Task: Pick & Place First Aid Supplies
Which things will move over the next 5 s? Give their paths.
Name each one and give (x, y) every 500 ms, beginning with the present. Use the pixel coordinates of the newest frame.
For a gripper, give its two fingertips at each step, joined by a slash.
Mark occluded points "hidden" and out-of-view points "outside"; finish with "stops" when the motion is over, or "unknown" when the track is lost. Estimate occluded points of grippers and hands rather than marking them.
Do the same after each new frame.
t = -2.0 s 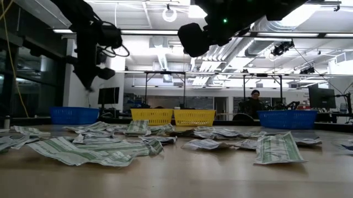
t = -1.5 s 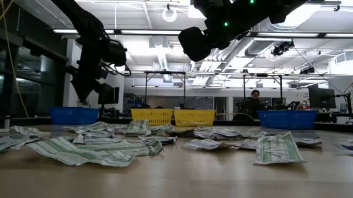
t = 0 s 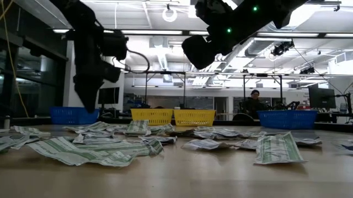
square white wipe packet: (99, 126) (99, 126) (99, 126) (99, 126) (99, 126) (99, 125) (105, 117) (124, 98) (148, 76) (157, 68) (161, 63)
robot's left gripper: (89, 112)/(91, 111) (88, 123)/(90, 122) (90, 125)/(93, 123) (90, 125)/(93, 122) (89, 125)/(91, 123) (86, 125)/(86, 125) (97, 110)/(97, 110) (126, 91)/(126, 91) (144, 72)/(144, 72) (152, 61)/(152, 61) (152, 61)/(152, 61)
robot's right gripper: (191, 61)/(201, 55) (190, 61)/(200, 56) (190, 61)/(200, 56) (189, 61)/(199, 56) (189, 61)/(199, 56) (189, 61)/(199, 56) (188, 62)/(199, 56) (172, 73)/(181, 73) (159, 63)/(167, 67) (160, 62)/(168, 66) (163, 65)/(164, 65)

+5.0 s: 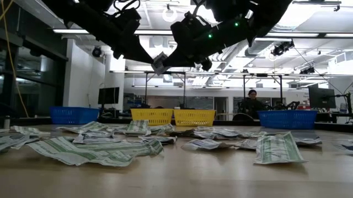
square white wipe packet: (161, 63) (163, 65) (226, 80) (250, 93) (274, 107) hidden hidden hidden hidden hidden hidden
robot's left gripper: (152, 61)/(152, 61) (149, 62)/(152, 61) (144, 59)/(148, 58) (144, 60)/(148, 59) (143, 60)/(147, 60) (143, 61)/(147, 61) (140, 66)/(143, 65) (124, 85)/(129, 83) (111, 114)/(116, 111) (106, 121)/(111, 118) (102, 133)/(108, 129)
robot's right gripper: (163, 65)/(164, 65) (167, 67)/(167, 67) (229, 80)/(229, 80) (269, 96)/(269, 96) (276, 106)/(277, 106) (274, 107)/(278, 105) (260, 90)/(265, 89) (243, 77)/(246, 77) (235, 68)/(238, 68) (235, 66)/(238, 66) (235, 65)/(238, 65)

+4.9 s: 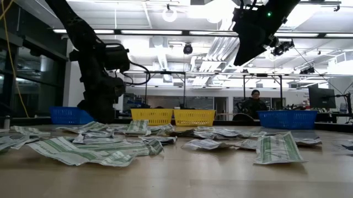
square white wipe packet: (117, 128) (117, 128) (117, 128) (117, 128) (118, 128) (118, 126) (130, 113) (153, 84) (173, 53) (170, 56) (169, 56)
robot's left gripper: (102, 131)/(107, 128) (103, 132)/(109, 128) (101, 132)/(106, 127) (100, 136)/(106, 131) (102, 136)/(103, 136) (105, 128)/(105, 128) (114, 113)/(114, 113) (152, 82)/(152, 82) (165, 57)/(165, 57) (163, 58)/(163, 58) (161, 58)/(161, 58)
robot's right gripper: (235, 66)/(238, 66) (235, 64)/(238, 64) (235, 64)/(238, 64) (236, 65)/(238, 65) (236, 65)/(238, 65) (237, 66)/(240, 66) (214, 61)/(216, 63) (215, 56)/(216, 60) (203, 46)/(205, 50) (172, 48)/(177, 50) (176, 57)/(180, 59)

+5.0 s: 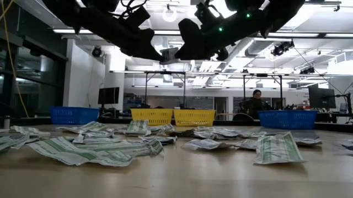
square white wipe packet: (169, 56) (169, 56) (170, 56) (179, 61) (223, 78) (267, 95) (279, 102) hidden hidden hidden hidden
robot's left gripper: (161, 58)/(161, 58) (162, 58)/(162, 58) (163, 58)/(163, 58) (158, 60)/(161, 61) (145, 72)/(151, 75) (145, 73)/(150, 75) (144, 73)/(150, 76) (140, 79)/(145, 81) (129, 100)/(135, 98) (121, 114)/(128, 108) (121, 127)/(128, 121)
robot's right gripper: (176, 57)/(180, 59) (171, 55)/(175, 57) (169, 52)/(169, 52) (174, 58)/(174, 58) (223, 77)/(223, 77) (266, 93)/(266, 93) (280, 102)/(280, 102) (277, 106)/(283, 103) (249, 93)/(257, 92) (220, 74)/(225, 75) (219, 70)/(223, 71)

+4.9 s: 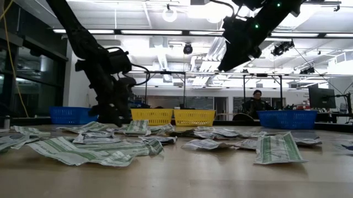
green and white bandage packet: (132, 129) (132, 129) (132, 129) (132, 129) (134, 128) (140, 123) (161, 102) (178, 83) (186, 71) (188, 69) (188, 69)
robot's left gripper: (120, 126)/(128, 121) (121, 127)/(128, 121) (121, 135)/(129, 127) (121, 134)/(126, 130) (123, 133)/(123, 133) (129, 122)/(129, 122) (151, 97)/(151, 97) (167, 79)/(167, 79) (173, 67)/(173, 67) (174, 63)/(174, 63) (173, 65)/(174, 65)
robot's right gripper: (219, 70)/(224, 71) (219, 69)/(223, 70) (219, 69)/(223, 70) (219, 70)/(224, 70) (221, 71)/(225, 71) (220, 71)/(225, 71) (202, 67)/(206, 70) (190, 69)/(194, 72) (189, 67)/(192, 71) (191, 70)/(193, 71) (194, 74)/(194, 74)

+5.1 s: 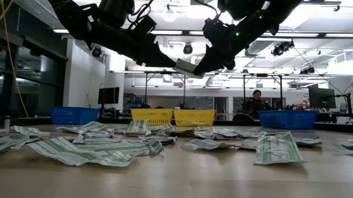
green and white bandage packet: (189, 69) (193, 79) (196, 90) (191, 100) hidden hidden hidden hidden hidden hidden hidden
robot's left gripper: (172, 66)/(174, 65) (161, 75)/(165, 73) (162, 76)/(165, 73) (161, 77)/(165, 74) (153, 86)/(158, 83) (141, 105)/(142, 100) (138, 110)/(137, 100) (135, 119)/(135, 107) (134, 121)/(134, 110) (137, 122)/(138, 112) (137, 117)/(138, 105)
robot's right gripper: (194, 74)/(194, 74) (204, 85)/(204, 85) (202, 95)/(202, 95) (199, 105)/(199, 105) (202, 107)/(203, 105) (199, 93)/(201, 93) (201, 95)/(202, 96) (202, 94)/(202, 95) stops

